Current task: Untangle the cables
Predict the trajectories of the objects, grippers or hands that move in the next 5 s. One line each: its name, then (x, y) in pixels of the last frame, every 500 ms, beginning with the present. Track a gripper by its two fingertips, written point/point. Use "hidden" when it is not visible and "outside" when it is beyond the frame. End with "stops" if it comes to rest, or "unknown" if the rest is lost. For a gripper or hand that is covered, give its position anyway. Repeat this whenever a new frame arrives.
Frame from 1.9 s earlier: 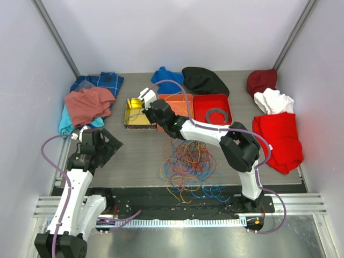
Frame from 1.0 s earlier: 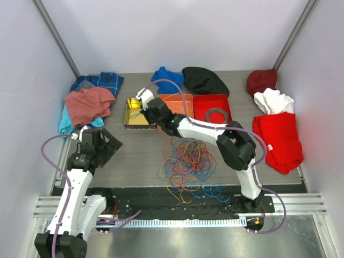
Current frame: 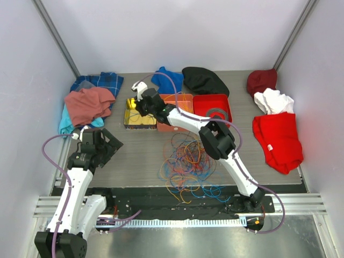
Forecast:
robot's right gripper: (137, 108)/(137, 108) (144, 120)/(144, 120) (136, 105)/(136, 105) (140, 111)/(140, 111) (148, 108)/(148, 108) (152, 107)/(152, 107) (154, 106)/(154, 106) (145, 101)/(145, 101) (142, 110)/(145, 108) (144, 118)/(152, 111) (141, 110)/(151, 103)

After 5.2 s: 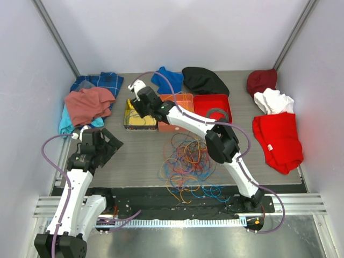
blue cable: (185, 156) (185, 156) (185, 156) (185, 156) (185, 156) (185, 156) (185, 156) (181, 150) (166, 129) (144, 92) (141, 95)
yellow cable: (193, 152) (193, 152) (193, 152) (193, 152) (193, 152) (193, 152) (193, 152) (192, 150) (189, 147) stops
robot's left gripper: (109, 157)/(121, 143) (110, 156)/(122, 143) (137, 151)/(152, 146) (167, 161)/(183, 167) (172, 143)/(189, 147) (177, 137)/(192, 141) (183, 140)/(193, 143) (184, 131)/(184, 131) (166, 93)/(166, 94) (141, 66)/(142, 66) (118, 38)/(119, 38)
robot's right gripper: (140, 110)/(150, 102) (153, 107)/(163, 102) (194, 122)/(207, 121) (214, 135)/(227, 135) (214, 146)/(226, 147) (214, 145)/(226, 146) (215, 145)/(227, 146) (216, 145)/(227, 146) (210, 144)/(221, 144) (197, 142)/(208, 140) (197, 141)/(208, 138)

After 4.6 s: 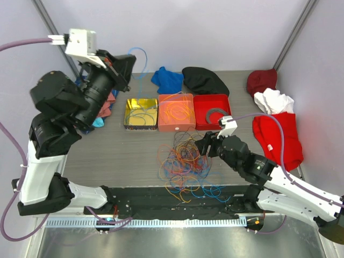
blue cable: (141, 83) (141, 98) (141, 108) (140, 112) (140, 114) stops
robot's left gripper: (134, 55)/(135, 55) (121, 39)/(122, 39) (133, 52)/(133, 52) (131, 55)/(131, 55) (131, 69)/(131, 69) (143, 92)/(143, 92) (140, 105)/(141, 105) (128, 103)/(143, 101) (148, 125)/(163, 125) (164, 165)/(177, 168) (153, 176)/(162, 176)
robot's right gripper: (196, 142)/(207, 140) (198, 140)/(209, 138) (201, 141)/(212, 139) (201, 146)/(211, 143) (200, 148)/(210, 146) (200, 149)/(211, 147) (200, 149)/(211, 147) (201, 150)/(211, 148) (201, 149)/(212, 147) stops

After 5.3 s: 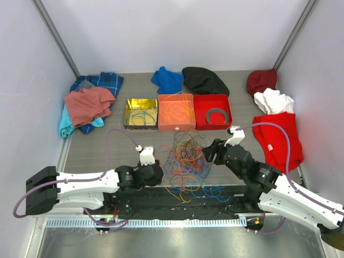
blue cable: (177, 177) (177, 177) (177, 177) (168, 173) (141, 131) (144, 94) (140, 109) (141, 112) (141, 114) (141, 115) hidden
yellow cable: (178, 181) (178, 181) (178, 181) (177, 181) (167, 179) stops
robot's left gripper: (154, 175)/(161, 175) (156, 176)/(161, 176) (159, 176)/(159, 176) (154, 159)/(154, 159) (134, 110)/(134, 110) (128, 77)/(128, 77) (129, 85)/(129, 85) (131, 84)/(131, 84) (135, 90)/(135, 90) (135, 99)/(140, 97) (132, 91)/(145, 87)
robot's right gripper: (203, 149)/(214, 149) (204, 150)/(214, 150) (204, 150)/(214, 150) (203, 150)/(213, 150) (200, 148)/(211, 147) (196, 147)/(206, 145) (200, 146)/(209, 144) (202, 146)/(212, 144) (206, 145)/(216, 143) stops

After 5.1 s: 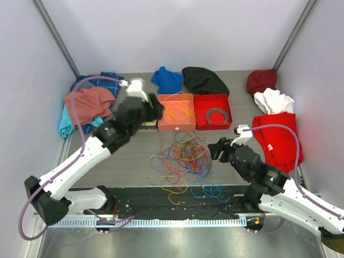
blue cable: (206, 188) (206, 188) (206, 188) (206, 188) (206, 188) (192, 172) (155, 135) (132, 121) (138, 112) (139, 114) (140, 115)
robot's left gripper: (152, 107)/(164, 107) (203, 171)/(211, 178) (221, 174)/(228, 183) (219, 176)/(227, 184) (219, 181)/(221, 183) (215, 168)/(215, 169) (147, 100)/(147, 100) (125, 86)/(125, 86) (134, 87)/(135, 87) (138, 88)/(138, 88) (142, 96)/(142, 96)
robot's right gripper: (209, 145)/(220, 144) (224, 136)/(236, 137) (229, 137)/(240, 139) (232, 138)/(243, 140) (231, 138)/(242, 140) (231, 138)/(243, 140) (228, 139)/(239, 141) (226, 139)/(237, 140) (224, 139)/(235, 141) stops

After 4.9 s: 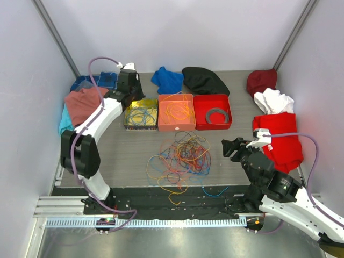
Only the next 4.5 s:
yellow cable: (190, 149) (190, 149) (190, 149) (190, 149) (190, 149) (190, 149) (190, 149) (190, 149) (191, 148) (203, 113)
robot's left gripper: (141, 94)/(141, 94) (141, 97)/(142, 97) (138, 107)/(141, 106) (128, 97)/(138, 93) (155, 151)/(164, 151) (153, 153)/(162, 152) (152, 153)/(161, 152) (152, 154)/(161, 153) (152, 155)/(161, 154) (150, 153)/(158, 152)
robot's right gripper: (223, 140)/(234, 141) (222, 141)/(234, 141) (222, 141)/(233, 142) (221, 141)/(232, 142) (208, 146)/(220, 146) (198, 148)/(208, 151) (197, 146)/(207, 150) (199, 148)/(208, 152) (205, 148)/(206, 149) (209, 110)/(209, 110)

